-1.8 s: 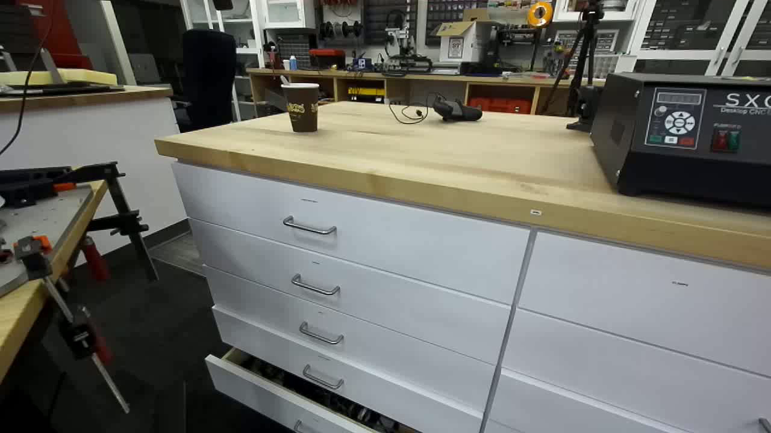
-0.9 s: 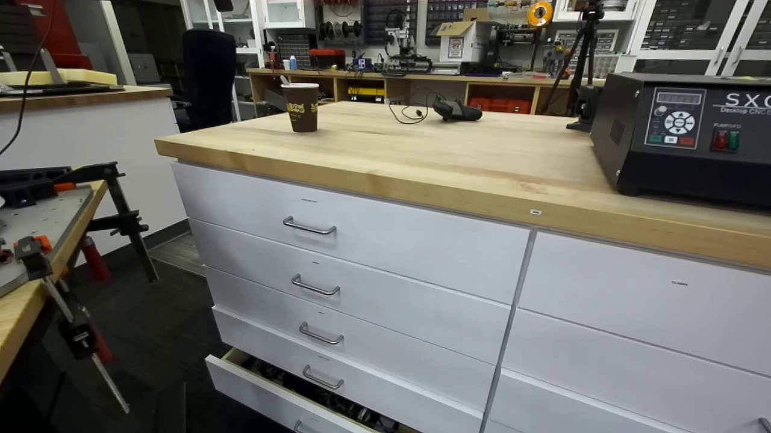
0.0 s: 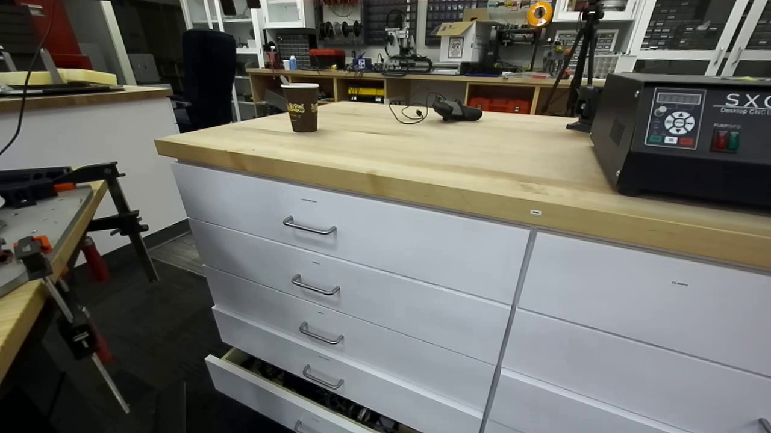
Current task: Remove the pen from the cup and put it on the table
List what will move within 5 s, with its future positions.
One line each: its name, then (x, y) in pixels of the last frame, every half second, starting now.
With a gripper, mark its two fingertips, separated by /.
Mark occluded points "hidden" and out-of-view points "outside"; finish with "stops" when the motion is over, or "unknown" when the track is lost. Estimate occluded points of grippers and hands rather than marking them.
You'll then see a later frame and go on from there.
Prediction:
gripper: (254, 7)/(232, 14) (273, 26)/(248, 30) (287, 45)/(261, 50) (290, 60)/(264, 63) (294, 73)/(268, 76) (293, 86)/(277, 87) (295, 84)/(289, 84) (299, 82)/(291, 83) (299, 81)/(295, 81) (302, 82)/(287, 84) (299, 84)/(285, 85)

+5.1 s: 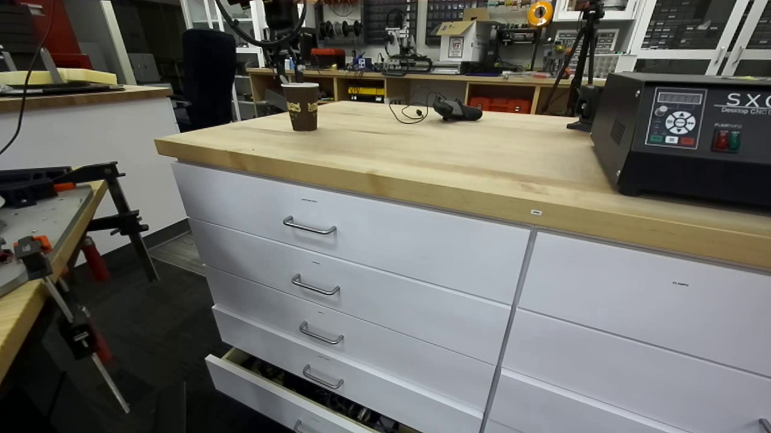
pen: (295, 101) (295, 101) (295, 101) (293, 100) (292, 100) (286, 92) (291, 88) (294, 61) (316, 55) (339, 76) (364, 109)
gripper: (300, 83)/(284, 85) (301, 81)/(280, 84) (293, 86)/(283, 87) (290, 85)/(281, 86) (285, 83)/(275, 84) (279, 79)/(276, 79) (281, 72)/(277, 73) (285, 41)/(282, 42) (300, 33)/(297, 34) (327, 52)/(324, 53) (366, 59)/(362, 61)

